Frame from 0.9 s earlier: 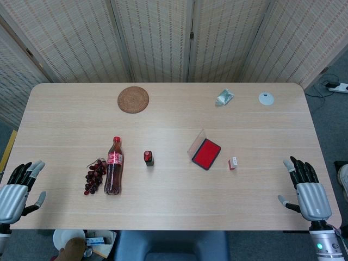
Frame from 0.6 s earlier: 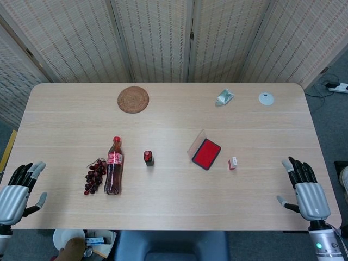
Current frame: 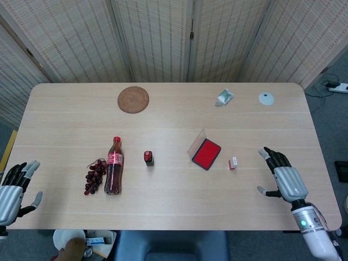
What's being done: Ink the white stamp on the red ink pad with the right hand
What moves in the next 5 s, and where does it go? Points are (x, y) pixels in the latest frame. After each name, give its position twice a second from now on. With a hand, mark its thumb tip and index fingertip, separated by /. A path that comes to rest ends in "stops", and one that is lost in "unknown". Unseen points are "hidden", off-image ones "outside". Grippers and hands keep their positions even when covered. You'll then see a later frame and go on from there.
white stamp with red base: (233, 163) (233, 163) (233, 163) (233, 163) (233, 163) (233, 163) (233, 163) (231, 160) (223, 154) (214, 151) (210, 153)
left robot hand: (41, 192)/(39, 162) (38, 192)/(34, 162) (38, 193)/(36, 162) (38, 193)/(34, 163) (36, 193)/(33, 163) (36, 193)/(32, 163) (34, 194)/(29, 163) (33, 192)/(28, 162) (33, 192)/(28, 162) (30, 193)/(23, 162) (28, 193)/(21, 162)
right robot hand: (258, 188)/(259, 151) (241, 175)/(237, 151) (241, 171)/(237, 149) (240, 172)/(236, 150) (237, 173)/(232, 152) (235, 170)/(232, 154) (234, 167)/(232, 157) (233, 164)/(231, 153) (225, 160)/(222, 147) (216, 157)/(212, 145) (212, 157)/(209, 146)

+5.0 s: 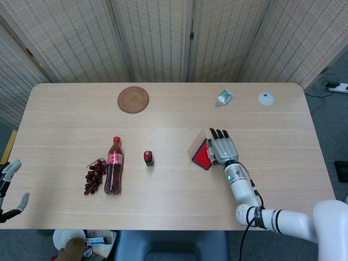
white stamp with red base: (210, 153) (210, 153) (210, 152) (222, 157) (230, 164) (230, 166) (230, 165) (230, 165) (231, 166) (232, 166) (230, 162)
left robot hand: (28, 193)/(21, 162) (27, 194)/(20, 163) (28, 193)/(21, 162) (30, 192)/(25, 162) stops
right robot hand: (212, 157)/(209, 146) (212, 158)/(208, 147) (212, 157)/(209, 146) (224, 163)/(221, 151) (232, 168)/(229, 157) (232, 170)/(229, 159) (232, 170)/(229, 158) (232, 170)/(230, 158) (232, 170)/(230, 159) (234, 172)/(231, 158) (236, 174)/(230, 146)

